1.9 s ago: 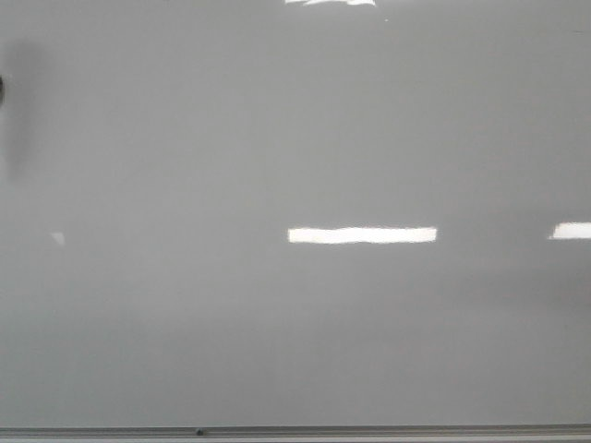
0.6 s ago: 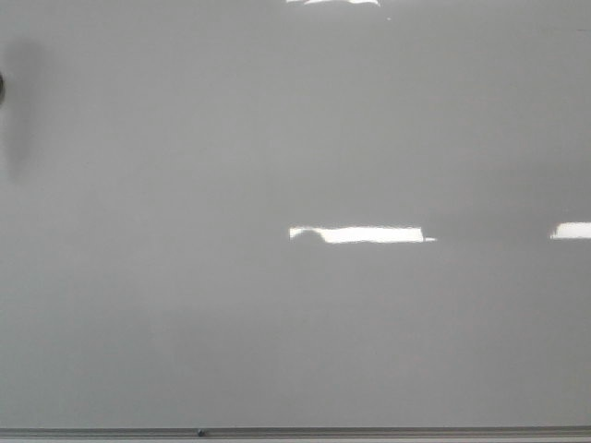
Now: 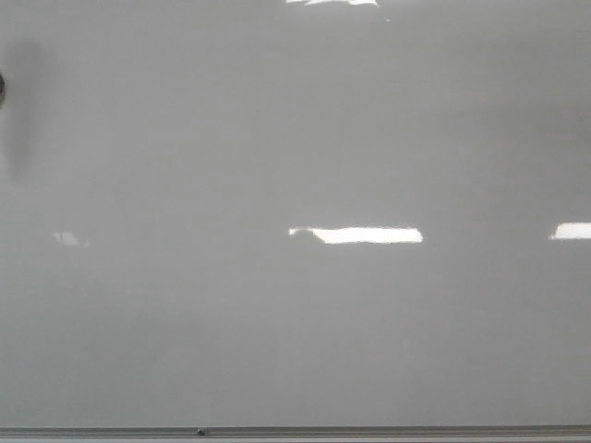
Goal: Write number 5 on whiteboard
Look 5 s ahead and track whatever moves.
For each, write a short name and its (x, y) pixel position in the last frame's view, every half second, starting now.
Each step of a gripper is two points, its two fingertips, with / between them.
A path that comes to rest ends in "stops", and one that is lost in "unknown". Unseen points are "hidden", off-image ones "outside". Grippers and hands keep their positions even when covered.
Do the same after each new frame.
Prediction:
marker with taped magnet: (1, 90) (1, 90) (1, 90) (1, 90) hidden hidden hidden hidden hidden (170, 41) (279, 85)
robot's left gripper: outside outside outside outside outside outside/(17, 114) outside outside outside (131, 34)/(133, 38) (228, 89)/(227, 99)
robot's right gripper: outside outside outside outside outside outside outside outside outside outside (463, 15)/(437, 5)

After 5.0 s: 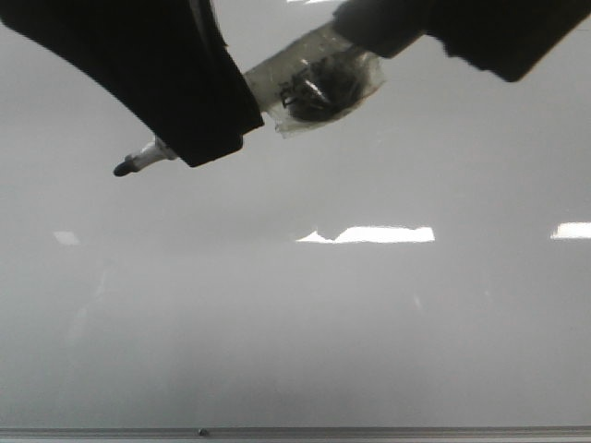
marker with taped magnet: (279, 85) (284, 81) (351, 81) (434, 58) (539, 3) (485, 34) (431, 66) (391, 92) (418, 111) (396, 89) (407, 69)
robot's left gripper: (228, 89)/(227, 99) (235, 83)/(235, 93) (238, 68)/(237, 104) outside outside outside outside outside outside stops
robot's right gripper: (471, 13)/(445, 3) (386, 32)/(380, 21) (386, 30)/(382, 23) outside outside (505, 6)/(529, 7) (425, 17)/(447, 18) (405, 106)/(425, 106) (443, 117)/(463, 116) (400, 123)/(419, 121) (421, 89)/(441, 87)

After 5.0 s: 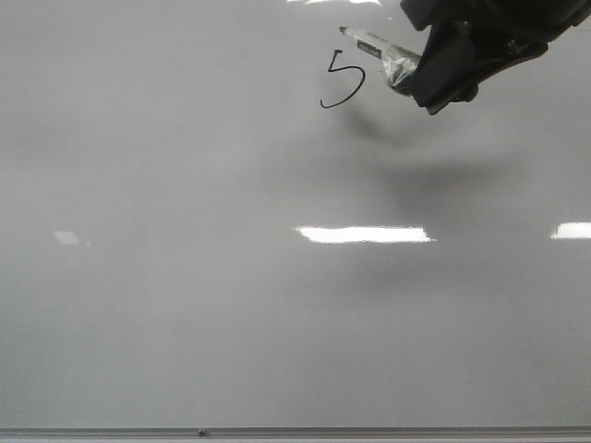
marker with taped magnet: (408, 67) (395, 91) (417, 94) (425, 36) (501, 17) (516, 17) (516, 14) (510, 16) (378, 41) hidden hidden
robot's right gripper: (421, 87)/(441, 85) (408, 111)/(427, 108) (429, 119)/(447, 117) (436, 61)/(456, 60) outside/(578, 32) outside/(578, 25) outside/(579, 26) outside/(582, 27) outside/(572, 34) outside outside

